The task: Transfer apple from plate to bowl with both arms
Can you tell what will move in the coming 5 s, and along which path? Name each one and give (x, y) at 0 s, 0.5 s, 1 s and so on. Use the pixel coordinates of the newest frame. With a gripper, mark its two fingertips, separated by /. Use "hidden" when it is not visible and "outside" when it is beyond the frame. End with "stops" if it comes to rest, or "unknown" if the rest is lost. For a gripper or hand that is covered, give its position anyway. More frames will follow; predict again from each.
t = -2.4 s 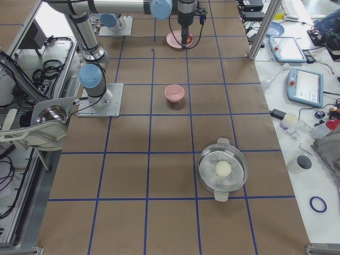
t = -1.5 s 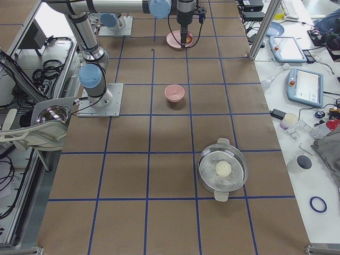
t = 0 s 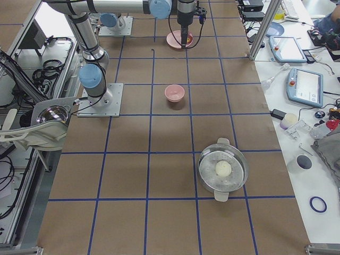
red apple: (188, 37) (188, 37) (188, 37) (188, 37) (188, 37) (188, 37) (188, 37) (188, 36) (189, 33) (190, 29) (190, 25)
pink bowl: (174, 93) (174, 93) (174, 93) (174, 93) (174, 93) (174, 93) (174, 93) (174, 93) (174, 87) (174, 78) (173, 69)
left gripper: (184, 48)/(184, 45) (185, 52)/(185, 48) (187, 56)/(187, 52) (186, 67)/(187, 62) (183, 85)/(183, 81) (179, 104)/(180, 99) (178, 107)/(178, 101) (177, 105)/(178, 101) (176, 97)/(177, 95) (176, 88)/(176, 85) (175, 78)/(176, 76)
right gripper: outside outside outside outside outside (194, 35)/(194, 31) (190, 39)/(190, 35) (189, 40)/(189, 35) (190, 37)/(190, 32) (191, 33)/(191, 29) (192, 29)/(191, 25)

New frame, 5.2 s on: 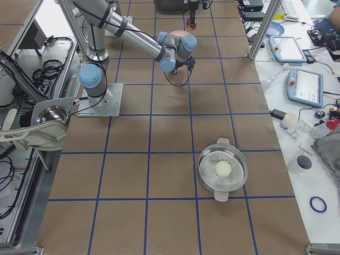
red apple: (191, 24) (190, 25) hidden hidden hidden hidden (172, 66) stops
left gripper: (175, 74)/(175, 72) (175, 76)/(175, 72) (182, 75)/(182, 71) (188, 76)/(189, 71) (190, 83)/(191, 78) (191, 88)/(191, 83) (190, 89)/(190, 84) (190, 89)/(190, 84) (190, 89)/(190, 84) (190, 85)/(191, 81) (191, 80)/(191, 75)
right gripper: (192, 28)/(192, 23) (192, 29)/(191, 24) (188, 33)/(187, 29) (183, 40)/(183, 36) (177, 52)/(177, 47) (174, 62)/(174, 58) (173, 68)/(173, 64) (173, 68)/(173, 63) (173, 68)/(173, 63) outside outside

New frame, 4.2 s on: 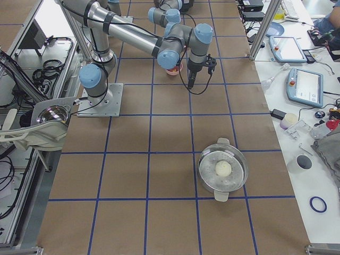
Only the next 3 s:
left gripper: (190, 89)/(190, 84) (191, 83)/(191, 78) (190, 74)/(190, 69) (187, 58)/(187, 54) (185, 51)/(185, 48) stops

